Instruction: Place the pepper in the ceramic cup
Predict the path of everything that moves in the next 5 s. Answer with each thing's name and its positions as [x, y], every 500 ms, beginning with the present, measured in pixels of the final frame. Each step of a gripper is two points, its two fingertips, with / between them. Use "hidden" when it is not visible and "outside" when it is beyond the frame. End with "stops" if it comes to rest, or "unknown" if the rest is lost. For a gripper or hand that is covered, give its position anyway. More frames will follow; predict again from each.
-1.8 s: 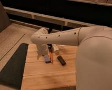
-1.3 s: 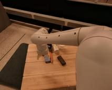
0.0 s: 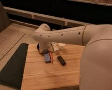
robot's right gripper: [41, 53]/[52, 51] [43, 48]/[54, 46] [50, 50]/[60, 50] [55, 51]/[64, 52] [54, 52]/[64, 52] [52, 53]/[61, 53] [54, 56]/[62, 55] [52, 56]/[60, 54] [50, 57]/[58, 55] [50, 57]/[58, 55] [50, 58]/[58, 56]

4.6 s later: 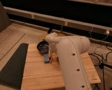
red chili pepper: [51, 58] [51, 58] [54, 58] [54, 52] [55, 49] [56, 46] [60, 41] [64, 40] [66, 39] [63, 38] [62, 40]
robot's right gripper: [50, 57]/[58, 56] [50, 58]/[57, 56] [53, 57]/[55, 57] [54, 52]/[54, 51] [55, 45]/[56, 45] [57, 43]/[58, 43] [60, 40]/[61, 40] [67, 38]/[67, 38] [65, 38]/[66, 38] [62, 37]/[63, 37] [62, 39]/[62, 39]

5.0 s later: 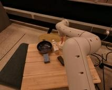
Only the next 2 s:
red chili pepper: [62, 40] [62, 41] [62, 42] [62, 43] [62, 43]
robot's right gripper: [62, 39]/[62, 39] [62, 40]/[62, 40] [61, 41]/[63, 41] [57, 42]/[66, 40] [57, 42]/[66, 40]

